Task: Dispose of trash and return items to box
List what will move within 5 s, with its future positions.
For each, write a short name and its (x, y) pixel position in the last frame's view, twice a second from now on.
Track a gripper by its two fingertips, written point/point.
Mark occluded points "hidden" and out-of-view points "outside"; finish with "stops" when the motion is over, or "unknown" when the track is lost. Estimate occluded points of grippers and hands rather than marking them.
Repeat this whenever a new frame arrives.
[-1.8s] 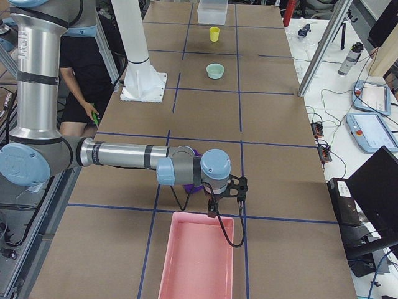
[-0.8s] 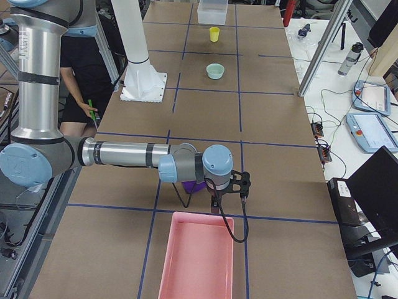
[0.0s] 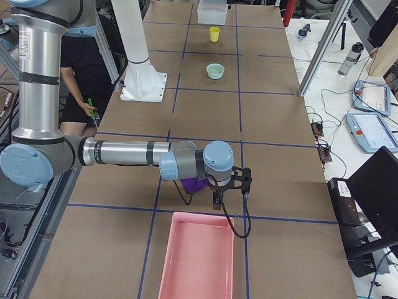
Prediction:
yellow cup: (215, 34) (215, 34) (215, 34) (215, 34) (215, 34) (215, 33) (216, 29) (221, 18) (226, 11) (231, 3) hidden
robot's left gripper: (232, 6)/(229, 11) (221, 19)/(220, 23) (218, 24)/(217, 29) (216, 27)/(215, 32) (215, 30)/(214, 34) (215, 32)/(215, 32) (216, 28)/(216, 28) (221, 16)/(221, 16) (230, 3)/(230, 3) outside outside
robot's right gripper: (221, 183)/(218, 205) (221, 182)/(219, 204) (221, 182)/(219, 204) (221, 182)/(219, 204) (222, 181)/(219, 203) (226, 169)/(223, 191) (224, 168)/(222, 188) (219, 164)/(216, 182) (212, 151)/(208, 167) (204, 146)/(200, 160) (198, 149)/(194, 163)

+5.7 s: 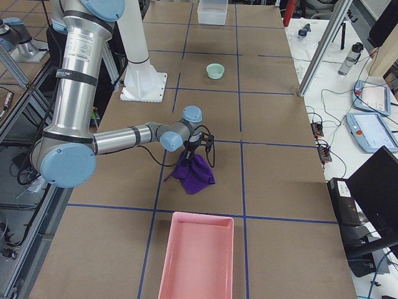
purple cloth: (193, 173) (193, 170) (197, 159) (201, 147) (205, 147) (209, 147) (213, 148) (213, 149) (214, 155) (216, 172) (218, 189)
robot's left gripper: outside outside outside outside outside (215, 7)/(215, 7) (214, 12)/(213, 12) (215, 11)/(214, 13) (215, 5)/(211, 9) outside outside
robot's right gripper: (192, 155)/(189, 163) (192, 155)/(191, 156) (195, 140)/(195, 141) (202, 135)/(202, 136) (208, 134)/(208, 135) (211, 133)/(211, 134) (213, 135)/(212, 136) (213, 136)/(213, 137) (214, 136)/(214, 137) (216, 143)/(216, 144) (219, 170)/(219, 171)

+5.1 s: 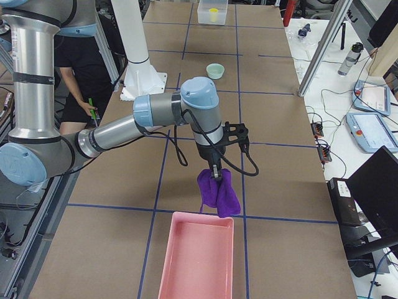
purple cloth: (219, 192) (212, 219) (206, 245) (203, 259) stops
pale green bowl: (215, 71) (215, 71) (215, 71) (215, 71) (215, 71) (215, 71) (215, 71) (216, 68) (219, 60) (222, 52) (227, 42)
robot's left gripper: outside outside/(230, 3) (228, 16)/(229, 20) (225, 34)/(227, 38) (220, 48)/(221, 53) (215, 56)/(216, 62) (212, 62)/(213, 68) (211, 67)/(212, 72) (212, 69)/(212, 70) (214, 59)/(214, 59) (226, 40)/(226, 40)
robot's right gripper: (219, 177)/(219, 179) (216, 208)/(216, 209) (209, 236)/(209, 237) (201, 236)/(203, 252) (207, 217)/(210, 243) (215, 194)/(216, 218) (217, 175)/(219, 198) (216, 170)/(218, 191) (217, 169)/(219, 191) (216, 172)/(218, 193) (219, 176)/(219, 197)

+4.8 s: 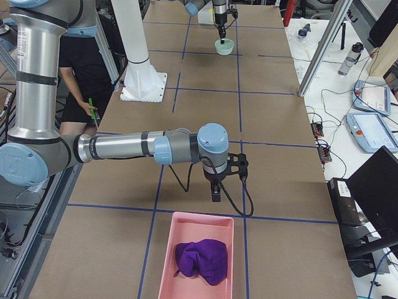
pale green bowl: (225, 47) (231, 31) (237, 16) hidden hidden hidden hidden hidden hidden (213, 6) (213, 6)
robot's left gripper: (221, 46)/(222, 46) (233, 30)/(233, 30) (238, 17)/(238, 17) outside outside outside outside outside outside outside outside
robot's right gripper: (216, 176)/(217, 198) (228, 177)/(226, 198) (230, 173)/(228, 194) (228, 175)/(228, 197) (223, 182)/(223, 205) (223, 183)/(222, 206) (223, 183)/(222, 205) (223, 182)/(223, 205) stops

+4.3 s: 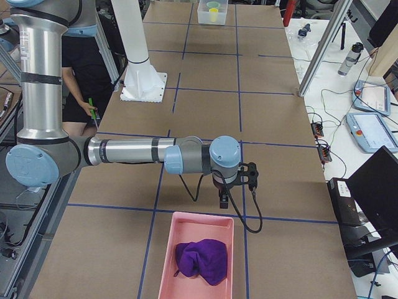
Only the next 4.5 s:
robot's left gripper: outside outside outside outside stops

